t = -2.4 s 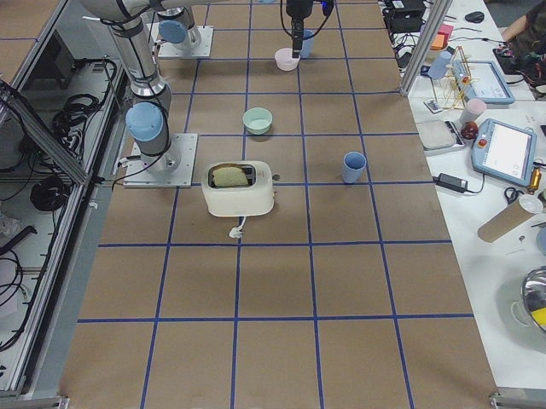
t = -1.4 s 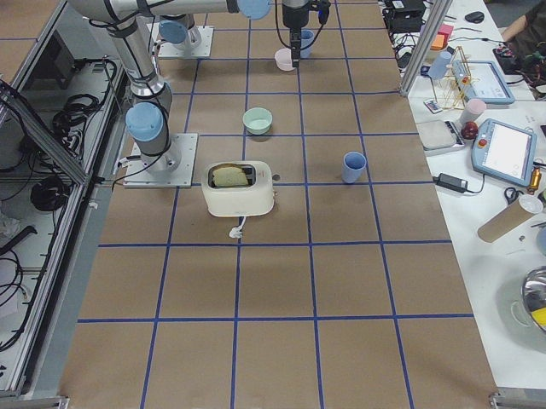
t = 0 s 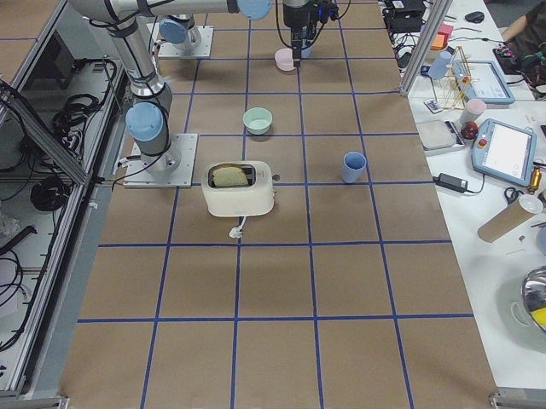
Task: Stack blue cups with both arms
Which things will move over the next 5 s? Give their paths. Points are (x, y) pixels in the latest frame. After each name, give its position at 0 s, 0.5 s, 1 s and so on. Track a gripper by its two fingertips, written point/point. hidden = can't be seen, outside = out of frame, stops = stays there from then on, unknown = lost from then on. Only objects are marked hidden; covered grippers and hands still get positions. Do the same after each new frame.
blue cup: (305, 44) (319, 39) (315, 55) (313, 68) (316, 76) (318, 84) stops
robot's left gripper: (305, 36)/(305, 40) (319, 32)/(319, 32) (315, 51)/(315, 52) (316, 73)/(317, 74) (317, 78)/(318, 80) (317, 51)/(322, 61) (306, 6)/(309, 19) outside outside stops
robot's right gripper: (297, 50)/(297, 67) (297, 50)/(297, 67) (297, 50)/(297, 67) (297, 50)/(297, 67) (297, 50)/(297, 67) (297, 50)/(297, 67) (297, 50)/(297, 67) (303, 59)/(302, 76) (330, 87)/(331, 104) (363, 128)/(365, 147) (362, 157)/(364, 177)

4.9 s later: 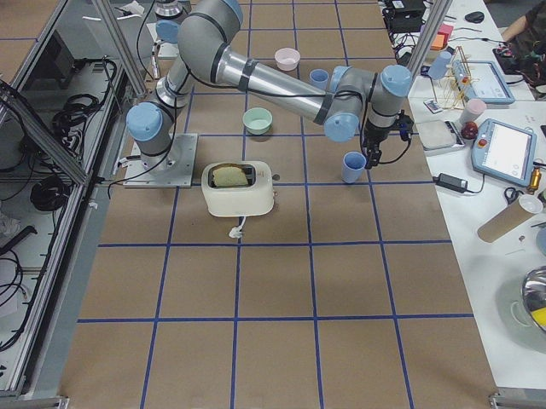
blue cup: (353, 167) (353, 167) (353, 167) (354, 146) (355, 119) (356, 92) (343, 82) (331, 71) (321, 64) (321, 67) (321, 70)
robot's right gripper: (364, 154)/(367, 174) (355, 160)/(357, 181) (353, 166)/(354, 183) (355, 174)/(355, 175) (362, 150)/(362, 151) (356, 95)/(356, 96) (336, 64)/(336, 64) (324, 59)/(324, 60) (319, 64)/(319, 64) (320, 66)/(320, 66) (322, 65)/(322, 70)

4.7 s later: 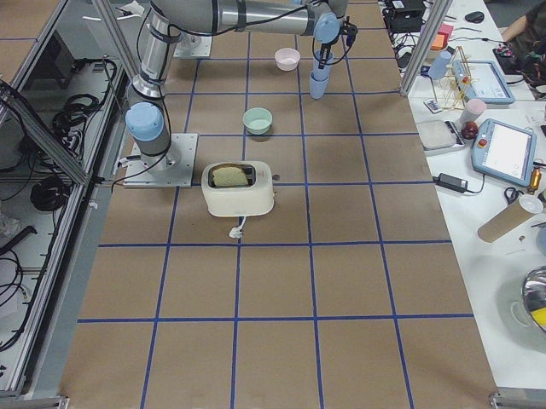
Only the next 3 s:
robot's right gripper: (321, 67)/(320, 68) (329, 61)/(327, 71) (345, 59)/(346, 76) (309, 50)/(313, 67) (301, 55)/(305, 72) (307, 47)/(310, 65) (309, 47)/(310, 65)

